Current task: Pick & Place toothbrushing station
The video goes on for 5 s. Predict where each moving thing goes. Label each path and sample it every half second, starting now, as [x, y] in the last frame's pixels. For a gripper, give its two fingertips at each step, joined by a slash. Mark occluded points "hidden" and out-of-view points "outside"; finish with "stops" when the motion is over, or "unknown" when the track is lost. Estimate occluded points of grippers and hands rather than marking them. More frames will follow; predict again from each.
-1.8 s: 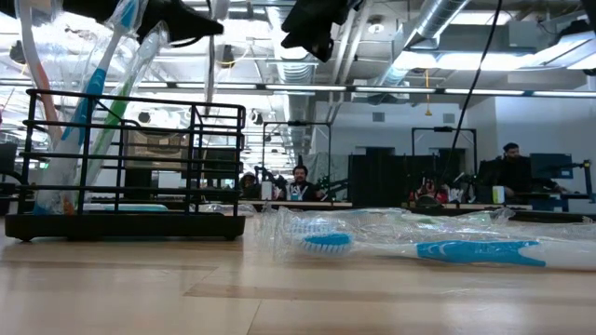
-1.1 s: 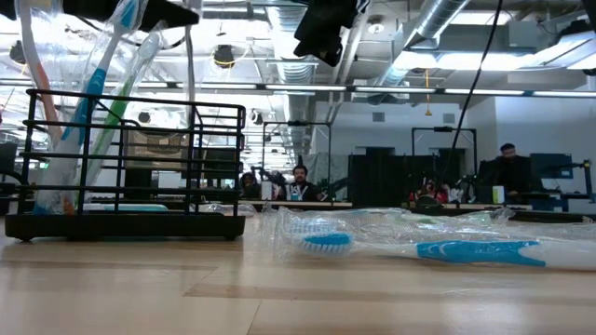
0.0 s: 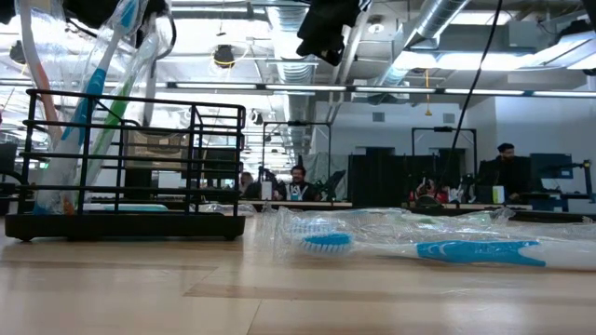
wrapped purple toothbrush: [152, 58] [128, 51] [108, 47] [98, 49] [94, 58] [90, 69] [89, 82] [90, 89] [90, 90] [92, 91] [95, 92]
robot's left gripper: [165, 8]/[165, 7] outside outside outside outside [104, 12]/[102, 11] [98, 41]/[95, 39] [105, 49]/[96, 44] [105, 49]/[94, 43] [111, 52]/[99, 44] [124, 47]/[98, 32]

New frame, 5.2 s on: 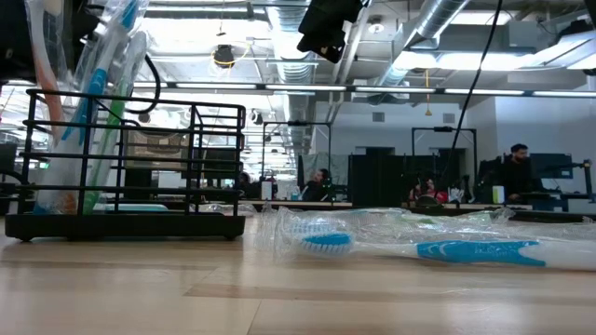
wrapped purple toothbrush: [97, 92] [104, 98] [112, 97] stops
robot's left gripper: [125, 40]/[99, 24] [135, 1]/outside outside [186, 30]/[179, 17] [200, 62]/[196, 50] [206, 52]/[202, 41] stops
robot's right gripper: [303, 33]/[301, 48] [303, 34]/[301, 48] [302, 57]/[302, 69] [309, 112]/[310, 119] [328, 142]/[330, 147] [355, 170]/[357, 174] [370, 188]/[373, 191] [391, 203]/[394, 205] [401, 209]/[404, 211] stops

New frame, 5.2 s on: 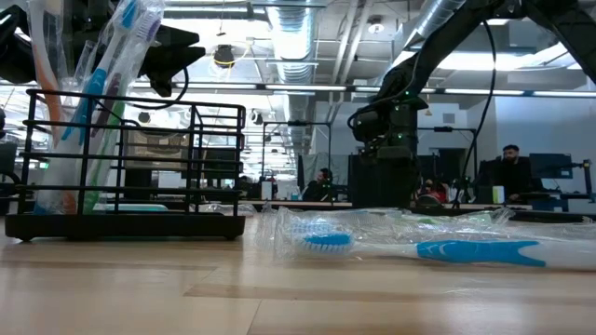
wrapped blue toothbrush: [350, 221] [365, 213] [364, 213] [354, 209] [344, 203] [331, 185] [310, 152] [292, 113] [271, 81] [250, 65] [238, 58]
robot's left gripper: [206, 50]/[200, 39] [206, 49]/[200, 38] [206, 49]/[200, 38] [206, 49]/[200, 38] [206, 50]/[200, 39] [206, 49]/[200, 38] [241, 64]/[241, 61] [263, 70]/[265, 75] [262, 68]/[261, 83] [265, 59]/[262, 75] [260, 59]/[259, 70]
robot's right gripper: [397, 209]/[399, 211] [412, 223]/[413, 224] [410, 221]/[410, 221] [396, 213]/[397, 214] [389, 207]/[389, 207] [377, 192]/[377, 192] [339, 149]/[339, 149] [312, 109]/[312, 110] [295, 93]/[295, 93] [277, 74]/[277, 75] [268, 65]/[269, 65]

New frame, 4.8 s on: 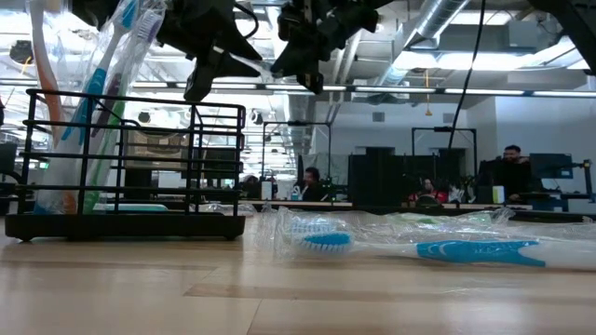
wrapped blue toothbrush: [242, 60] [233, 55] [225, 56] [217, 57] [214, 59] [214, 61] [215, 63] stops
robot's left gripper: [260, 62]/[258, 74] [260, 58]/[258, 68] [254, 63]/[254, 68] [254, 68]/[254, 68] [250, 75]/[250, 75] [249, 77]/[249, 77] [250, 80]/[250, 81] [253, 72]/[252, 81] [254, 64]/[254, 77] [254, 62]/[255, 75] [255, 68]/[255, 69]
robot's right gripper: [271, 68]/[271, 69] [267, 62]/[267, 62] [265, 54]/[265, 55] [260, 49]/[260, 54] [262, 42]/[261, 50] [265, 32]/[264, 41] [265, 33]/[264, 41] [265, 33]/[264, 41] [264, 39]/[263, 47] stops

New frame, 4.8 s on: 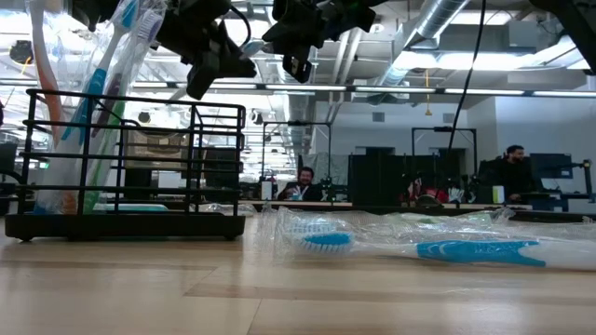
wrapped blue toothbrush: [218, 67] [217, 67] [203, 54] [188, 41] [152, 19] [113, 11] [97, 15] [94, 18] [90, 21] [90, 30] [92, 43]
robot's left gripper: [254, 66]/[255, 71] [255, 68]/[255, 69] [252, 73]/[252, 73] [238, 56]/[238, 56] outside outside outside outside outside outside outside
robot's right gripper: [264, 39]/[263, 47] [264, 39]/[263, 47] [272, 42]/[270, 61] [286, 46]/[285, 71] [288, 35]/[285, 61] [283, 19]/[279, 47] [282, 23]/[279, 48] [279, 22]/[276, 46] [278, 18]/[275, 43] stops

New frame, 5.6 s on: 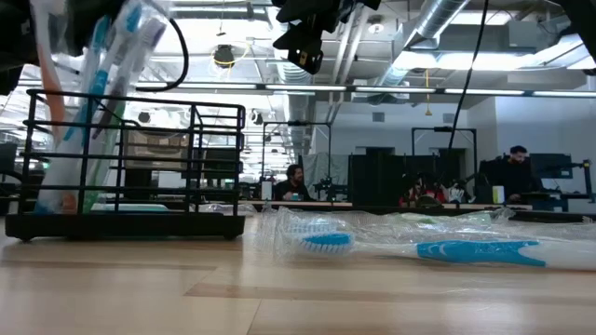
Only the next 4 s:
wrapped blue toothbrush: [95, 58] [92, 73] [89, 90] [89, 93] [89, 94] [87, 96] [85, 97] [84, 100] [84, 102]
robot's left gripper: outside [145, 1]/[144, 1] [138, 33]/[138, 32] [142, 33]/[136, 29] [151, 24]/[127, 6] outside outside [133, 17]/[130, 14] [136, 6]/outside

